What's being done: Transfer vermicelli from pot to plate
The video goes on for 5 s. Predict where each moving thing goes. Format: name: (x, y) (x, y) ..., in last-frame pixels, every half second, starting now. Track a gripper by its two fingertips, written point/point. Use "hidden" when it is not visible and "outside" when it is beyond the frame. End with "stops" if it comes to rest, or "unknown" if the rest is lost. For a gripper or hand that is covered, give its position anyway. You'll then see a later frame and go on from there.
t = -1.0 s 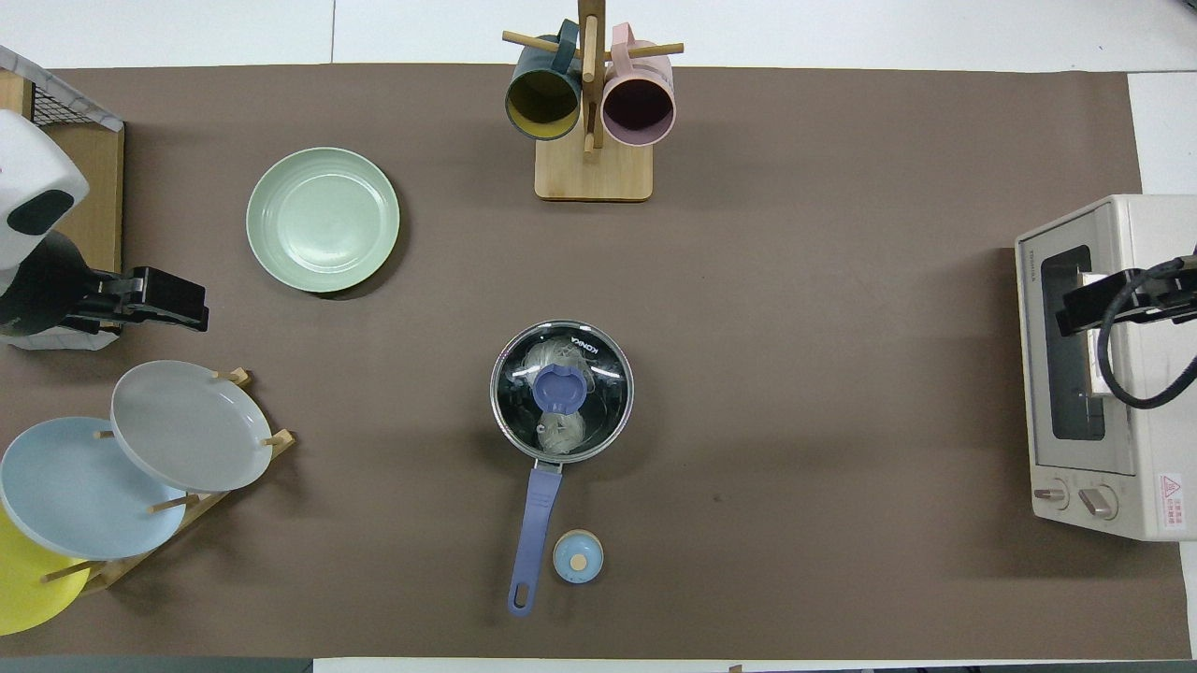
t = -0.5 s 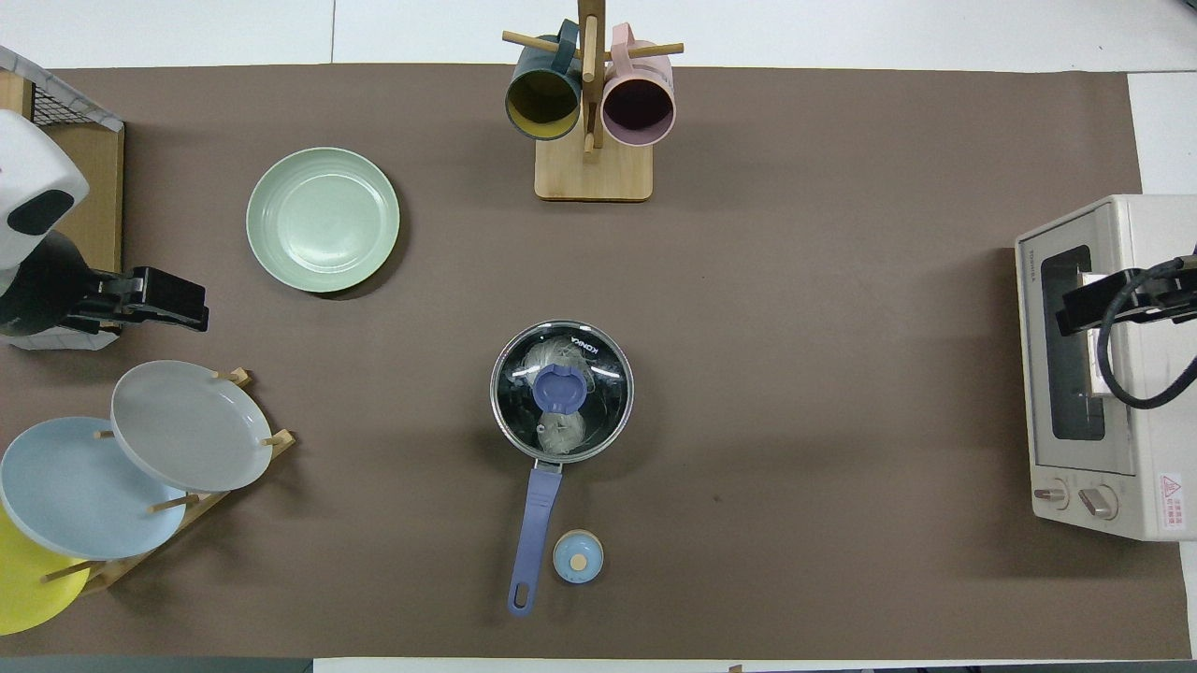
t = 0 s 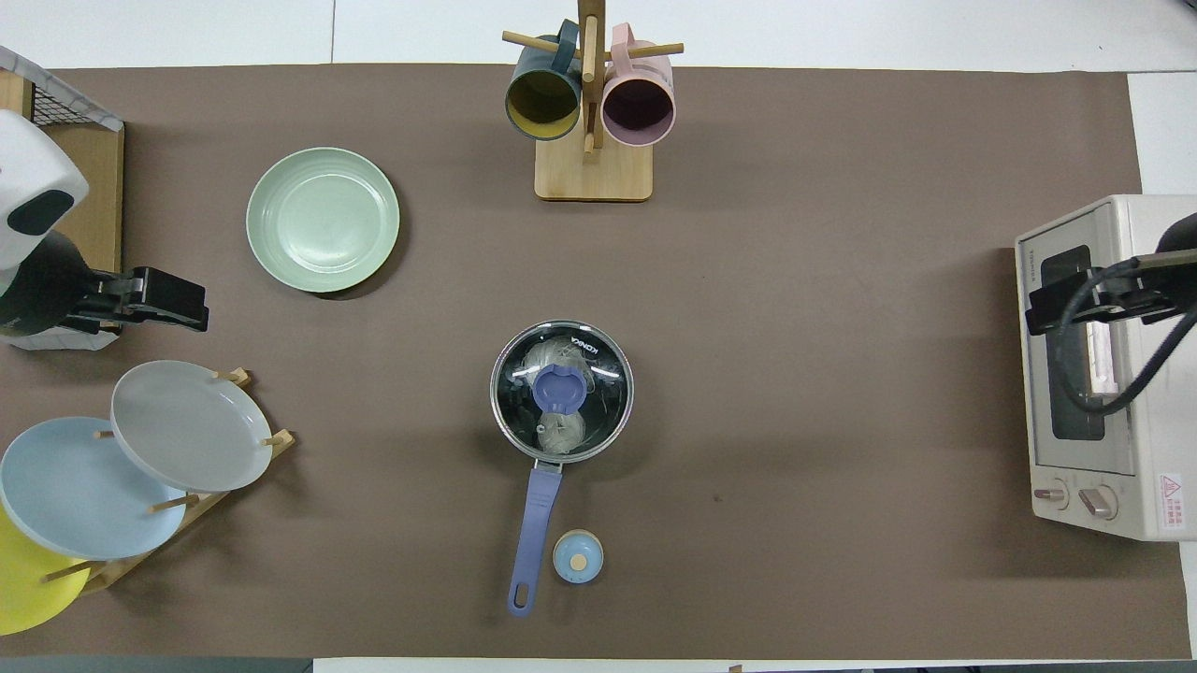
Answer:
glass lid with blue knob: (561, 389) (561, 389) (561, 389) (561, 389) hidden hidden hidden hidden (663, 313) (797, 263) (847, 262)
robot's left gripper: (195, 316)/(92, 319) (195, 316)/(92, 319) (195, 316)/(92, 319) (195, 314)/(91, 317) (193, 312)/(89, 316) (192, 312)/(89, 316) (192, 311)/(88, 315) (192, 308)/(88, 312) (225, 303)/(121, 311) (493, 340)/(410, 357) (585, 377)/(516, 393)
robot's right gripper: (1139, 314)/(1033, 324) (902, 319)/(802, 323) (670, 360)/(584, 361) (625, 373)/(545, 370) (593, 391)/(516, 388) (594, 392)/(521, 391) (584, 393)/(532, 393) (591, 382)/(538, 383) (697, 307)/(639, 315) (846, 247)/(790, 263) (886, 257)/(838, 274)

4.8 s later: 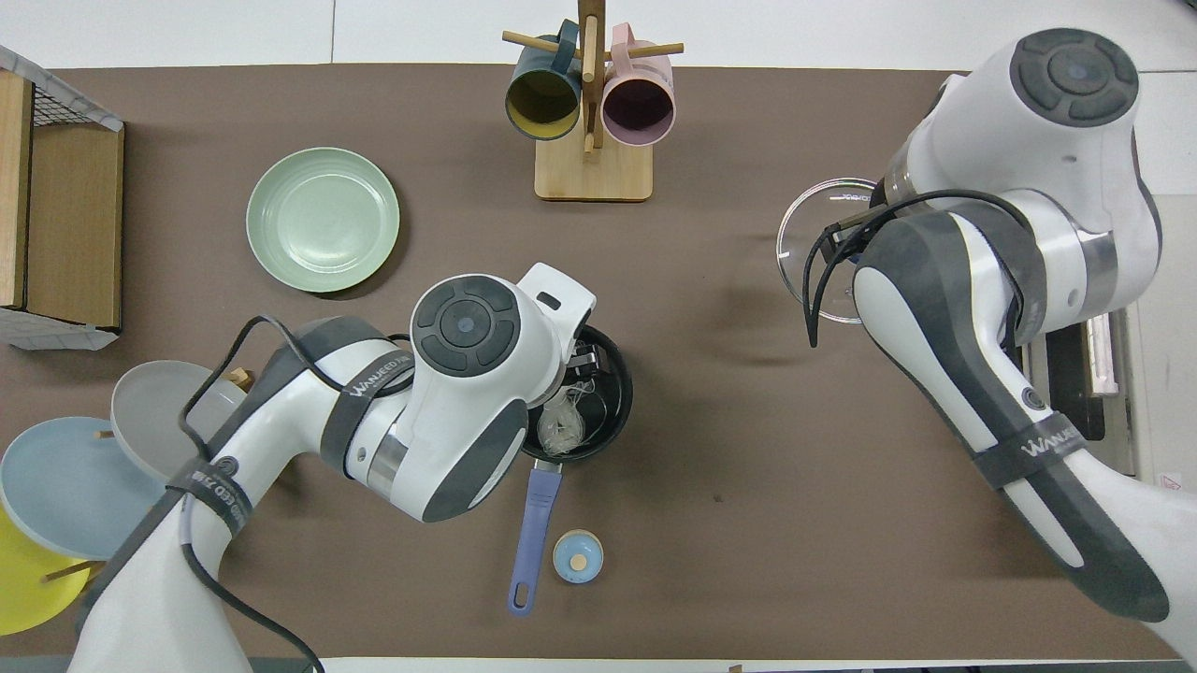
glass lid with blue knob: (849, 250) (844, 284) (845, 295) stops
white vermicelli bundle: (557, 394) (557, 394) (557, 394) (556, 379) (441, 301) (322, 221) (312, 206) (322, 210) stops
robot's left gripper: (580, 369)/(508, 385) (593, 384)/(527, 400) (588, 391)/(542, 400) (559, 371)/(544, 374) (398, 271)/(380, 276) (278, 203)/(262, 207) (315, 199)/(301, 201) (320, 197)/(286, 201) (254, 198)/(170, 207) (184, 287)/(81, 295) (193, 312)/(90, 318)
robot's right gripper: (888, 240)/(837, 257) (877, 274)/(831, 291) (881, 285)/(837, 301) (890, 279)/(827, 303) (942, 262)/(869, 288) (1026, 304)/(932, 321) (1115, 321)/(1012, 329) (1106, 318)/(1003, 328) (1126, 339)/(1022, 346) (1143, 326)/(1037, 331) (1156, 329)/(1055, 327)

